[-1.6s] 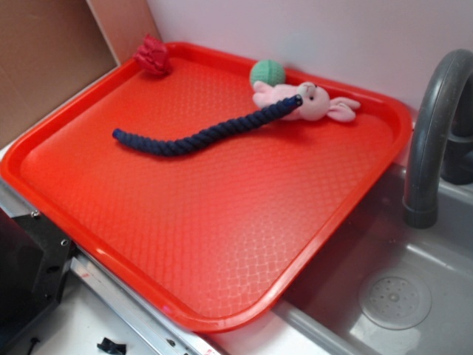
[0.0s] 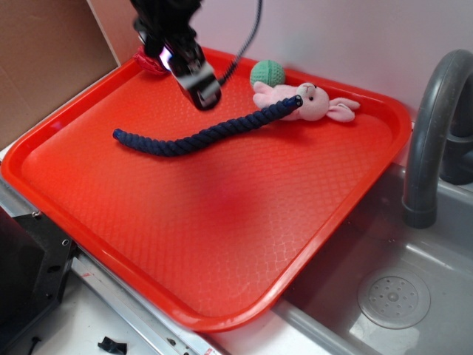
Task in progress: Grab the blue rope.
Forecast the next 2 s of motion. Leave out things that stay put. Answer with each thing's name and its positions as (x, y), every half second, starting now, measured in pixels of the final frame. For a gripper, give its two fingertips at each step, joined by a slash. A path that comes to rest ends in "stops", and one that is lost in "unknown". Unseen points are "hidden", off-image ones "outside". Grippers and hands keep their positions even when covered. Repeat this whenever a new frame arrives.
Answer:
dark blue rope: (209, 135) (209, 135) (211, 137) (200, 111) (180, 65)
black robot gripper: (208, 106)/(161, 65) (225, 149)/(186, 109) (229, 160)/(202, 132) (212, 126)/(194, 110) (184, 75)/(166, 64)

